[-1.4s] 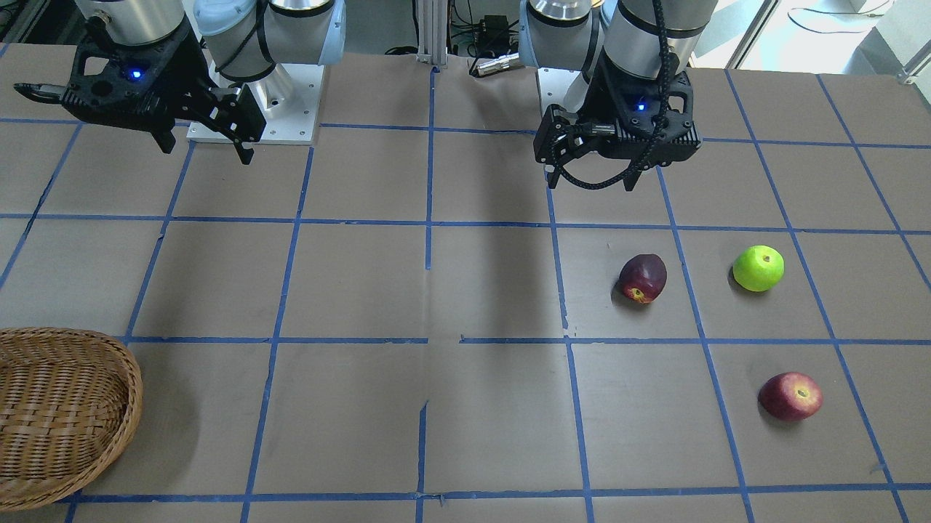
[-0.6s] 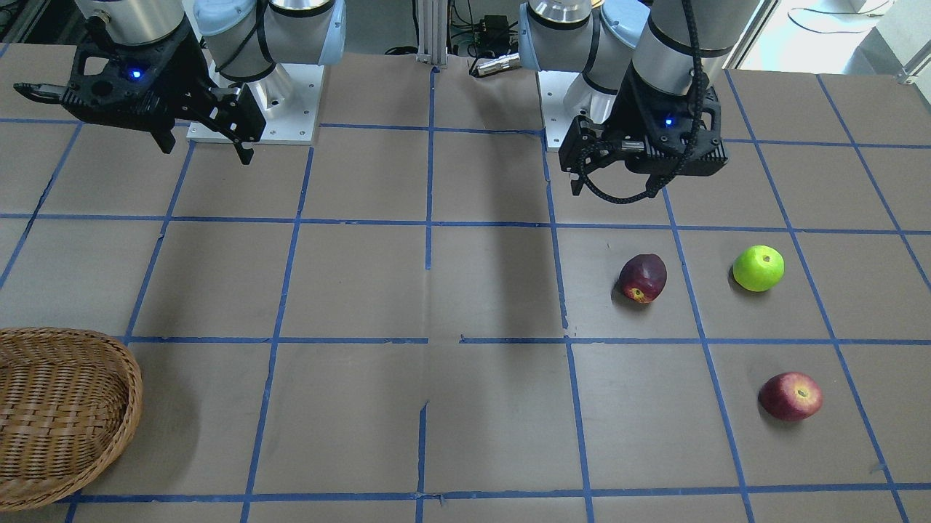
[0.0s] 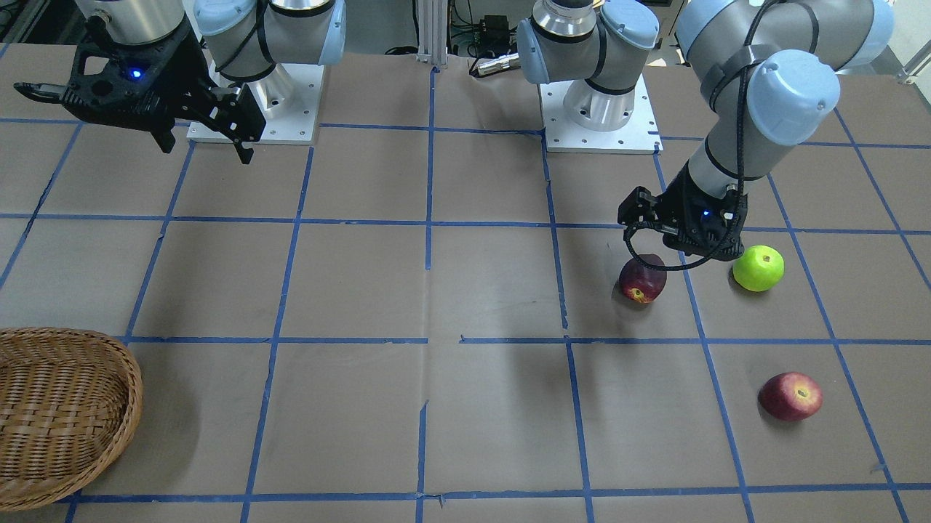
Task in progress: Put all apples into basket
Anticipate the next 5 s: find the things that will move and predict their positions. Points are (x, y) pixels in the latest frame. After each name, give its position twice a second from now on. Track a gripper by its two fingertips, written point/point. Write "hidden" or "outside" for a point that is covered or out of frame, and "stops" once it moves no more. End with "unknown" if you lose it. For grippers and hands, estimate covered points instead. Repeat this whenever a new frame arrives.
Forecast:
dark purple-red apple: (642, 278) (642, 278) (642, 278) (641, 280) (593, 291) (509, 308) (442, 324) (429, 334) stops
robot's left gripper: (682, 249)/(626, 236) (670, 280)/(621, 264) (659, 287)/(613, 270) (660, 288)/(616, 273) (645, 295)/(604, 288) (547, 302)/(505, 302) (458, 323)/(415, 324) (455, 327)/(402, 328) (518, 314)/(461, 314) (666, 299)/(607, 296) (798, 278)/(739, 268)
robot's right gripper: (247, 161)/(175, 150) (247, 161)/(175, 151) (247, 162)/(175, 151) (247, 162)/(175, 151) (243, 162)/(171, 152) (238, 164)/(167, 153) (237, 188)/(167, 176) (233, 219)/(163, 207) (240, 254)/(172, 243) (339, 293)/(278, 293) (428, 314)/(373, 319)

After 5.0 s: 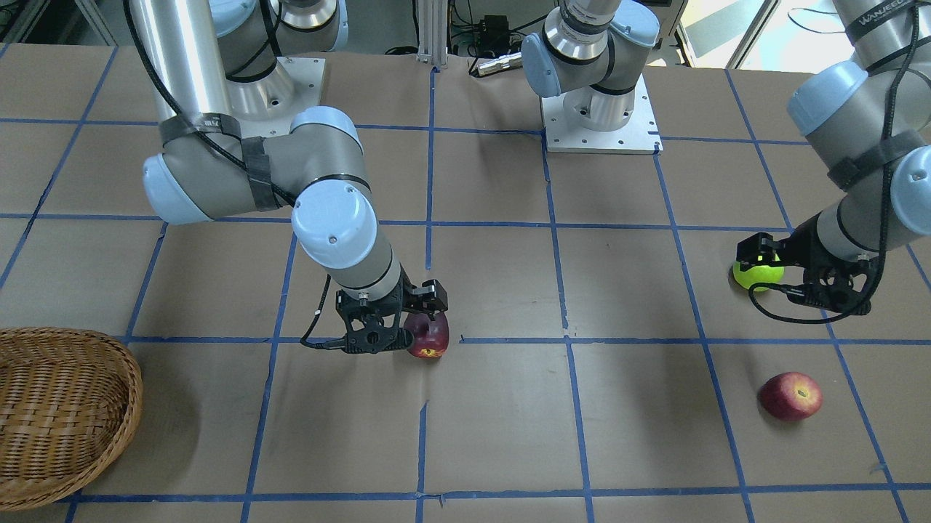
green apple: (758, 267) (756, 268) (755, 268) (728, 270) (666, 274) (603, 277) (546, 288) (492, 305) (438, 322) stops
robot's left gripper: (800, 278)/(742, 267) (800, 271)/(751, 254) (780, 271)/(735, 254) (772, 277)/(731, 261) (764, 278)/(724, 269) (660, 276)/(618, 277) (521, 282)/(479, 290) (462, 307)/(421, 316) (463, 314)/(414, 325) (547, 315)/(495, 325) (699, 318)/(642, 320)
robot's right gripper: (429, 314)/(375, 320) (446, 315)/(394, 321) (447, 329)/(400, 335) (432, 348)/(389, 352) (288, 384)/(234, 380) (68, 399)/(6, 396) outside outside outside (61, 388)/outside (293, 350)/(226, 358)

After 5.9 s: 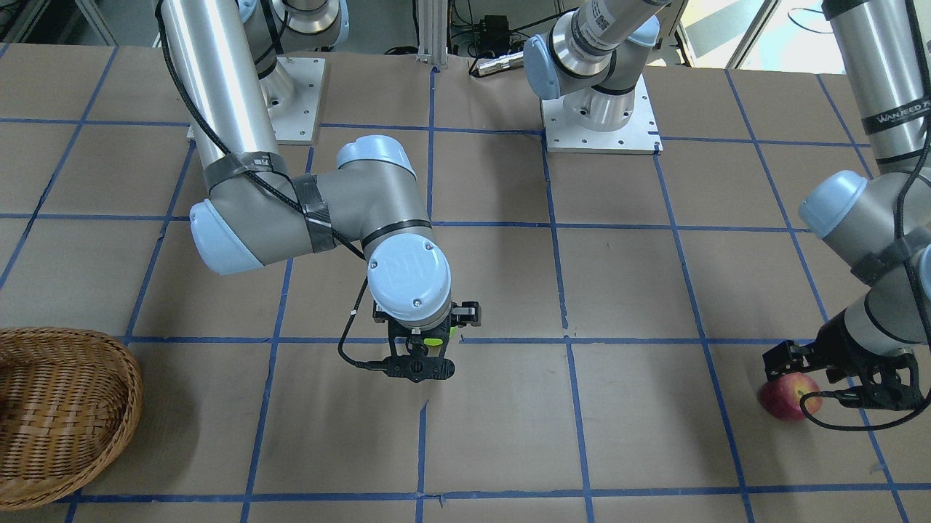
green apple: (432, 320) (431, 326) (429, 333) (311, 350) (184, 377) (50, 414) (18, 413) (24, 408) stops
red apple: (790, 395) (790, 395) (790, 395) (764, 371) (669, 348) (519, 325) (429, 311) (426, 326) stops
robot's left gripper: (825, 375)/(769, 373) (827, 395)/(771, 391) (813, 397)/(761, 393) (794, 377)/(751, 374) (698, 339)/(656, 344) (536, 312)/(497, 325) (450, 309)/(410, 318) (459, 318)/(407, 325) (497, 270)/(438, 271) (586, 196)/(521, 190) (628, 182)/(560, 178)
robot's right gripper: (457, 320)/(402, 317) (461, 320)/(409, 318) (458, 330)/(412, 326) (396, 346)/(345, 339) (152, 392)/(90, 388) (57, 427)/outside (38, 421)/outside (42, 408)/outside (78, 368)/(6, 371) (306, 337)/(240, 336) (444, 318)/(387, 311)

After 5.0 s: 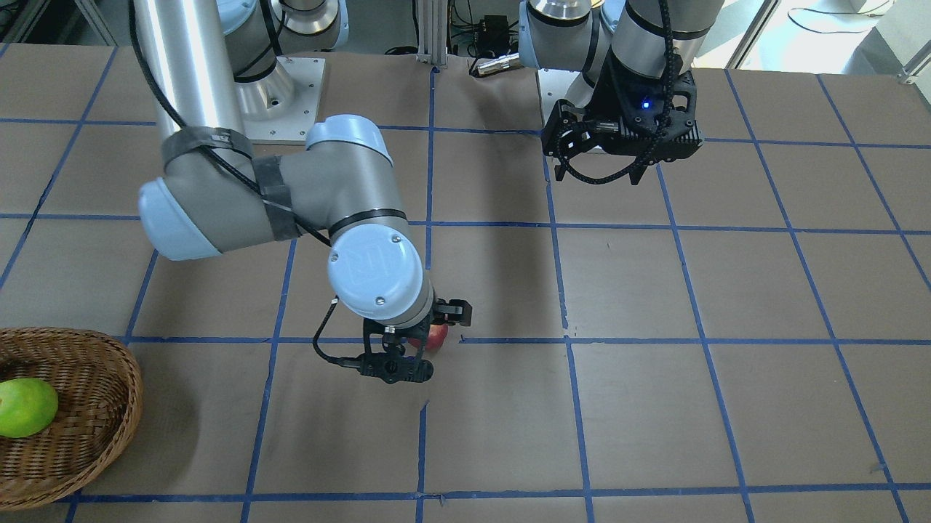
red apple: (426, 328) hidden hidden hidden hidden (264, 362) (176, 376) (88, 390) (76, 392) (82, 391) (88, 391)
robot's right gripper: (447, 318)/(390, 311) (461, 321)/(408, 313) (450, 334)/(399, 326) (460, 338)/(411, 329) (422, 352)/(380, 343) (273, 382)/(223, 373) (112, 397)/(56, 393) (91, 406)/(38, 404) (102, 402)/(41, 399) (90, 365)/(19, 364) (157, 264)/(83, 259)

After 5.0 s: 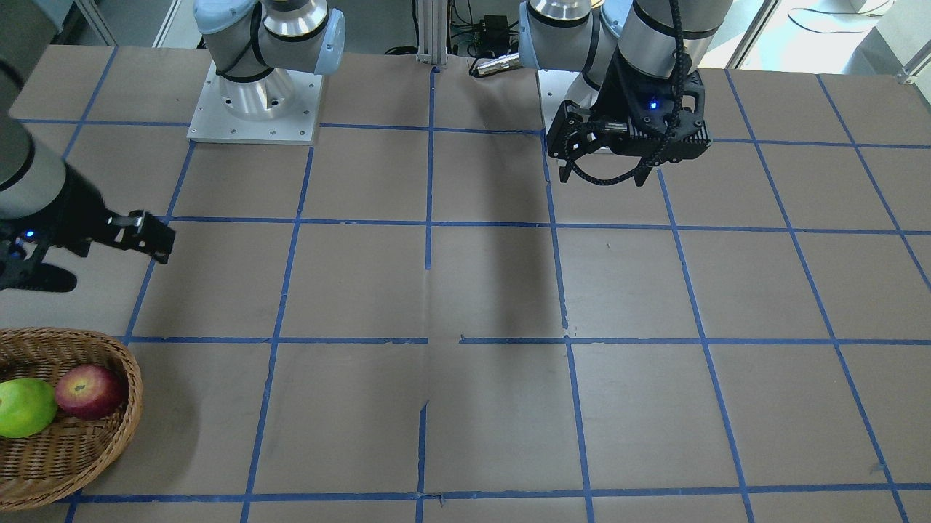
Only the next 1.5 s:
robot's right gripper: (165, 258)/(91, 252) (249, 199)/(178, 191) (251, 169)/(179, 160) (254, 166)/(182, 158)

